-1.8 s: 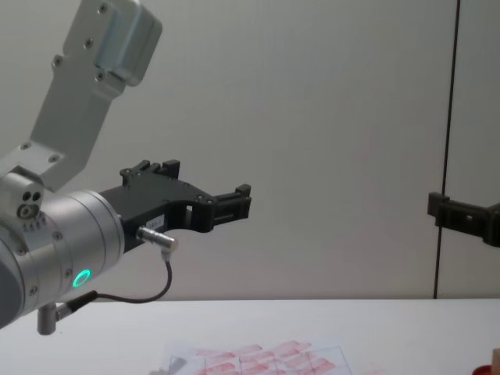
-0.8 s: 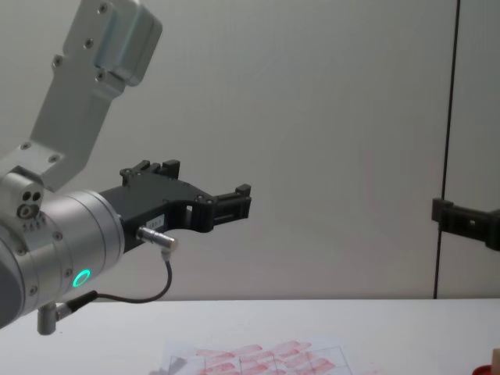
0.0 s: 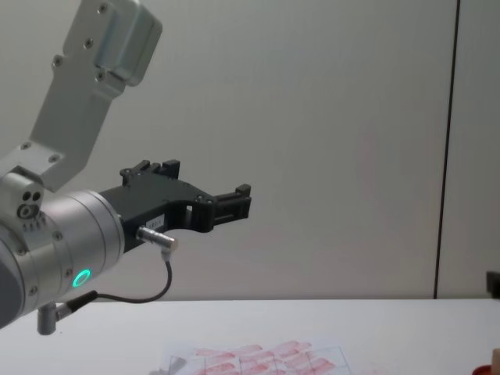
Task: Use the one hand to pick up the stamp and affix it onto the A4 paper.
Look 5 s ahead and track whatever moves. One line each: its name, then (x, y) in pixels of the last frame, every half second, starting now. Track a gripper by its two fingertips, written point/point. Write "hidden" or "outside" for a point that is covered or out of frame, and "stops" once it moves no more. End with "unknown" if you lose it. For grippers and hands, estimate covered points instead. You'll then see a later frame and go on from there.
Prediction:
wooden stamp: (498, 364) (498, 364) (498, 364) (498, 365) (498, 366) (498, 369) (498, 365) (491, 323) (437, 281) (365, 316) hidden
right gripper: (491, 284)/(498, 262) (492, 328)/(498, 303) (493, 357)/(498, 332) outside outside outside outside (492, 329)/(498, 320) (436, 285)/(457, 277) (364, 323)/(386, 313) outside

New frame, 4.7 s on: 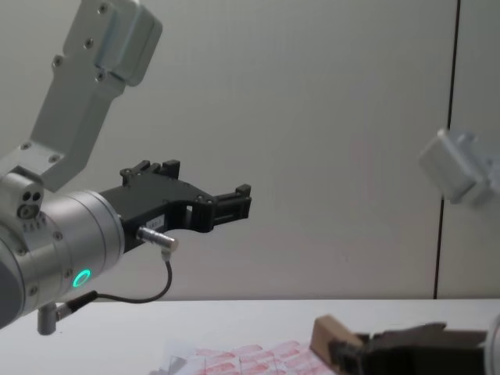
wooden stamp: (337, 345) hidden hidden hidden hidden (332, 330) (375, 303) (427, 299) (468, 321) (491, 344) (489, 359)
right gripper: (334, 352)/(358, 341) outside outside outside outside (327, 349)/(353, 339) (370, 323)/(393, 314) (423, 317)/(442, 309) (465, 338)/(478, 329) (484, 355)/(498, 342) (471, 350)/(498, 329)

